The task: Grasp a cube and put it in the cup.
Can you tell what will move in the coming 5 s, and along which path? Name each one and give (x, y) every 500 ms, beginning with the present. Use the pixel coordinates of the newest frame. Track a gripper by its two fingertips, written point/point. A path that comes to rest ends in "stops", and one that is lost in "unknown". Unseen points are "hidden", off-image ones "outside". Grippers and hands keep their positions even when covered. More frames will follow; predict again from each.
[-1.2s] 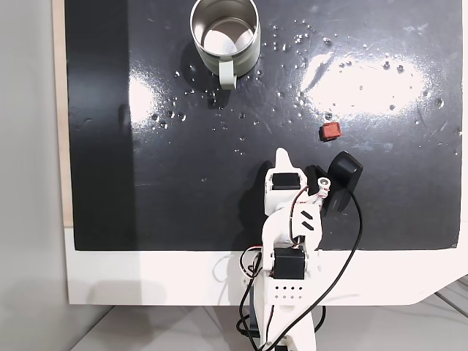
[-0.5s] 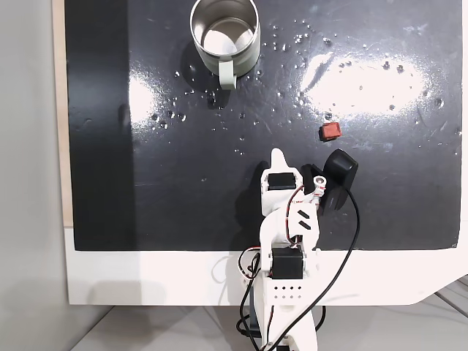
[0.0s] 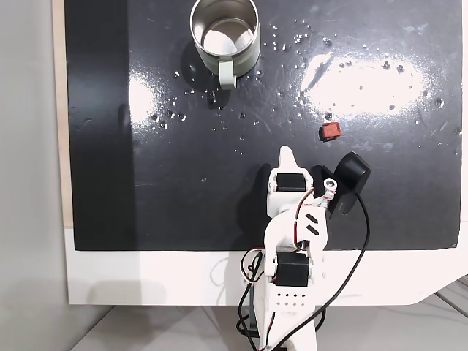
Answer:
gripper: (289, 149)/(289, 149) (310, 132)/(310, 132) (346, 133)/(346, 133) (347, 132)/(347, 132) (337, 133)/(337, 133) (332, 134)/(332, 133) (332, 138)/(333, 113) (330, 139)/(329, 116) (327, 142)/(326, 123) (328, 143)/(328, 133) (328, 140)/(328, 130)

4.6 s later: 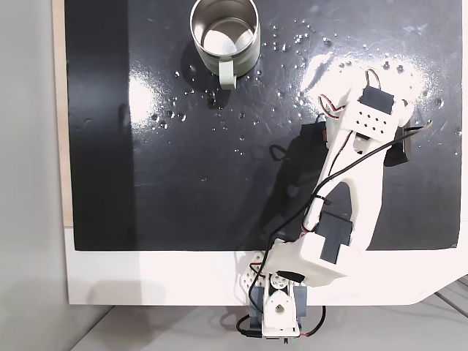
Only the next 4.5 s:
gripper: (329, 143)/(328, 133) (327, 140)/(327, 129) (333, 126)/(333, 113) (321, 97)/(322, 84) (274, 63)/(274, 49) (257, 31)/(257, 18) (217, 12)/outside (216, 18)/(214, 3) (209, 25)/outside (201, 28)/outside

